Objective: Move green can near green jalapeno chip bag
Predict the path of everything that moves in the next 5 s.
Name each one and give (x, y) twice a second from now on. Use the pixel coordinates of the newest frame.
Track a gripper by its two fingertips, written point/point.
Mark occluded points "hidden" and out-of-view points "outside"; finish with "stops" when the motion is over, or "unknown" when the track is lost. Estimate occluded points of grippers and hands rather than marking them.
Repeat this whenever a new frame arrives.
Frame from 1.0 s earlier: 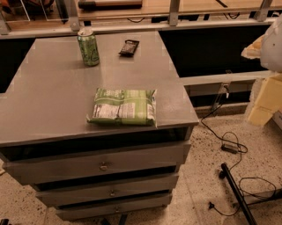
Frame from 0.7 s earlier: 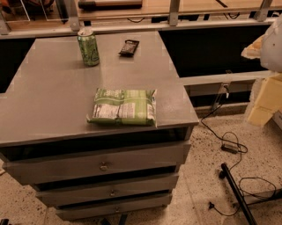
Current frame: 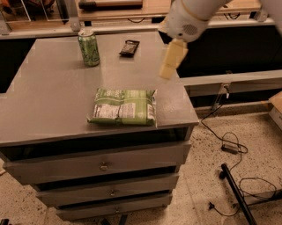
green soda can: (89, 47) (89, 47) (89, 47) (89, 47) (89, 47) (89, 47) (89, 47) (89, 46) (89, 45) (101, 42) (109, 52)
robot gripper: (163, 78)/(159, 29) (123, 66)/(118, 20) (116, 59)/(110, 11) (113, 56)/(113, 11) (107, 53)/(115, 11) (97, 51)/(111, 16) (89, 48)/(100, 24) (83, 44)/(91, 30) (84, 43)/(91, 29) (97, 41)/(103, 25) (106, 52)/(112, 35)

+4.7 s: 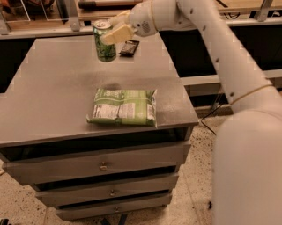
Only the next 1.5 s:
green soda can: (104, 41) (112, 58) (119, 74) (119, 74)
robot gripper: (101, 40)/(107, 23) (109, 58)/(114, 41) (117, 76)/(122, 58) (116, 79)/(123, 58)

